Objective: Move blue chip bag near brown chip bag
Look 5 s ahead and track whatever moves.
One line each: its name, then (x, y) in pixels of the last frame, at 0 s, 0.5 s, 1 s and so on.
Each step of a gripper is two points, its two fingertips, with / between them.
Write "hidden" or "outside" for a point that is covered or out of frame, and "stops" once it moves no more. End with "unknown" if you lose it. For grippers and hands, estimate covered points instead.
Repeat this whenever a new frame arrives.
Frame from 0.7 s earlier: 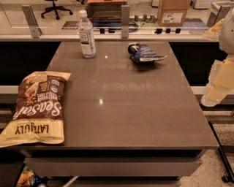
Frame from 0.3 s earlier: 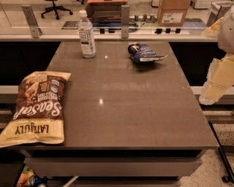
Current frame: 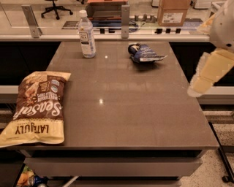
blue chip bag: (144, 53) (144, 53) (144, 53) (144, 53) (144, 53) (144, 53) (144, 53) (144, 53) (144, 51) (144, 49) (143, 48)
robot gripper: (192, 93)/(199, 29) (170, 83)/(186, 28) (158, 78)/(179, 28) (153, 76)/(173, 30) (147, 73)/(167, 31) (142, 70)/(161, 34) (141, 67)/(158, 34) (140, 64)/(155, 35) (139, 62)/(152, 39) (140, 60)/(149, 42) (141, 57)/(146, 47)

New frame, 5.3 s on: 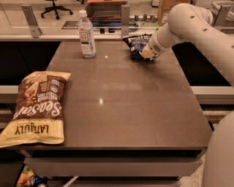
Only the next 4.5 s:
blue chip bag: (141, 47) (142, 48) (146, 50) (150, 51) (150, 51) (141, 62) (133, 73) (121, 85) (102, 97) (93, 102)
robot gripper: (142, 55)/(144, 49) (143, 54)/(145, 49) (149, 51)/(150, 47) (155, 49)/(156, 45) (158, 49)/(159, 44) (152, 61)/(153, 55) (146, 72)/(146, 65) (137, 85)/(136, 77) (120, 98)/(118, 90) (111, 103)/(108, 95)

